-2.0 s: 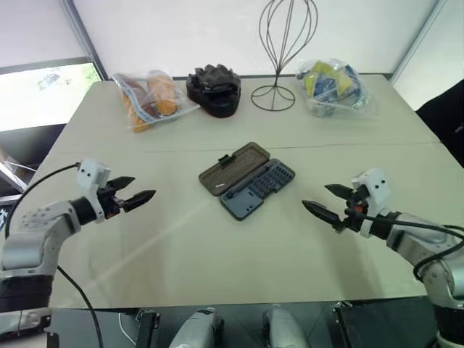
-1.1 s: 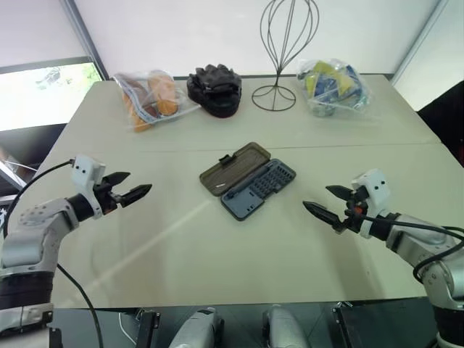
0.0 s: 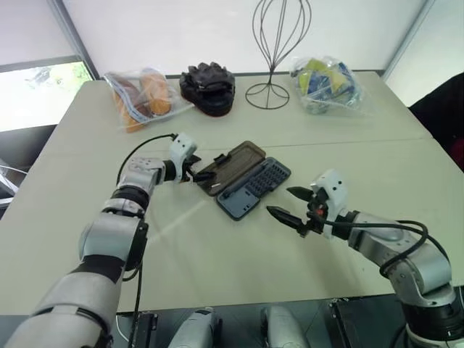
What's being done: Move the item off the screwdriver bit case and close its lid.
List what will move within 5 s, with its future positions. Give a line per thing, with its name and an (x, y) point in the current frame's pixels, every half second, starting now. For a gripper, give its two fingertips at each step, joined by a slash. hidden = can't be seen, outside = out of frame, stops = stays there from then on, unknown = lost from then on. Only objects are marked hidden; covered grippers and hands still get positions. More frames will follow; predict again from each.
screwdriver bit case with translucent lid: (243, 180) (243, 183) (229, 199) (232, 205) (230, 206) (225, 205) (229, 206) (233, 206) (231, 207) stops
left gripper: (202, 159)/(217, 175) (209, 170)/(211, 172) (203, 169)/(204, 171) (210, 171)/(212, 173) (204, 160)/(207, 169) (194, 141)/(198, 159) (201, 195)/(204, 205) (211, 222)/(212, 225) (209, 225)/(210, 228) (208, 229)/(208, 231) (208, 222)/(209, 225)
right gripper: (286, 189)/(266, 207) (291, 186)/(268, 204) (312, 191)/(292, 212) (312, 197)/(293, 219) (309, 194)/(291, 217) (306, 188)/(289, 210) (290, 176)/(275, 196) (273, 166)/(258, 183) (265, 170)/(257, 180) (257, 173)/(256, 177) (258, 168)/(258, 171)

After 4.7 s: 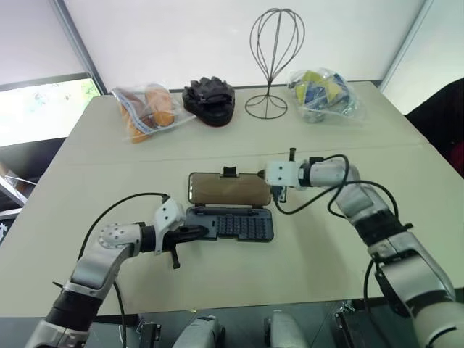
left gripper: (208, 230)/(209, 232) (208, 217)/(209, 220) (208, 205)/(209, 207) (209, 217)/(210, 219) (210, 220)/(211, 222) (208, 225)/(209, 227) (206, 227)/(207, 229) (200, 190)/(201, 192) (193, 147)/(195, 149) (200, 168)/(202, 170) (207, 186)/(208, 188)
right gripper: (257, 173)/(257, 175) (258, 166)/(258, 168) (258, 159)/(259, 161) (256, 159)/(254, 169) (254, 167)/(250, 183) (246, 181)/(247, 188) (244, 175)/(245, 179) (244, 167)/(245, 170) (246, 165)/(247, 168) (248, 153)/(245, 169) (270, 128)/(257, 162)

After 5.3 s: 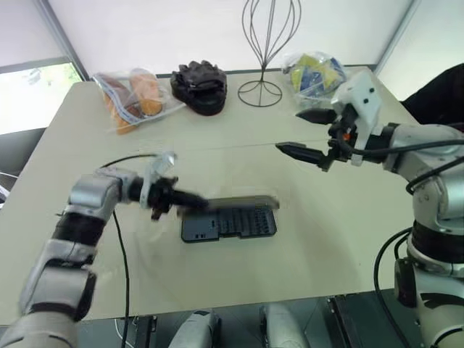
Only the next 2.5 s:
left gripper: (208, 203)/(209, 206) (215, 168)/(216, 170) (228, 181)/(228, 182) (235, 198)/(236, 200) (233, 202)/(234, 204) (231, 202)/(232, 204)
right gripper: (295, 115)/(275, 145) (260, 187)/(251, 207) (225, 234)/(223, 238) (227, 236)/(228, 239) (224, 237)/(225, 240) (221, 238)/(222, 241)

